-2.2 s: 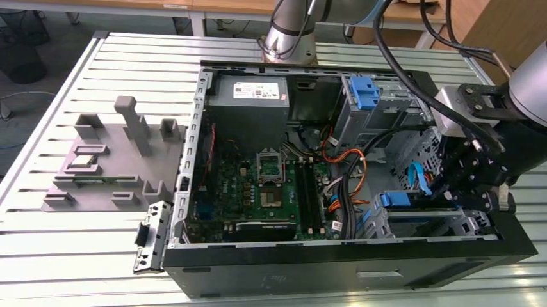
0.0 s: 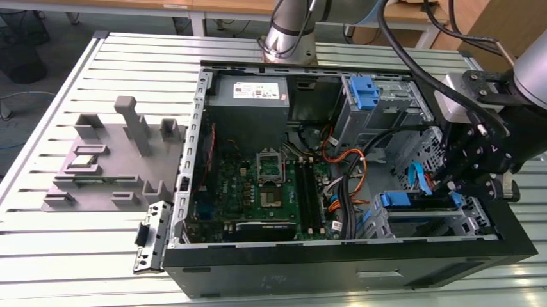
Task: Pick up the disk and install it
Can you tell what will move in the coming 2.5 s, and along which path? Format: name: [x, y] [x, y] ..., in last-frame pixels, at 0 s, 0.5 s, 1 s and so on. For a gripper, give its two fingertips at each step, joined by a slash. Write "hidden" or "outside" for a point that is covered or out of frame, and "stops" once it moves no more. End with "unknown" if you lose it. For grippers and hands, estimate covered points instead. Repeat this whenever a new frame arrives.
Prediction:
gripper: [441, 179]/[444, 189] [441, 180]/[444, 190] [440, 181]/[443, 191] [440, 181]/[443, 191] [444, 177]/[448, 186] [449, 171]/[453, 181]

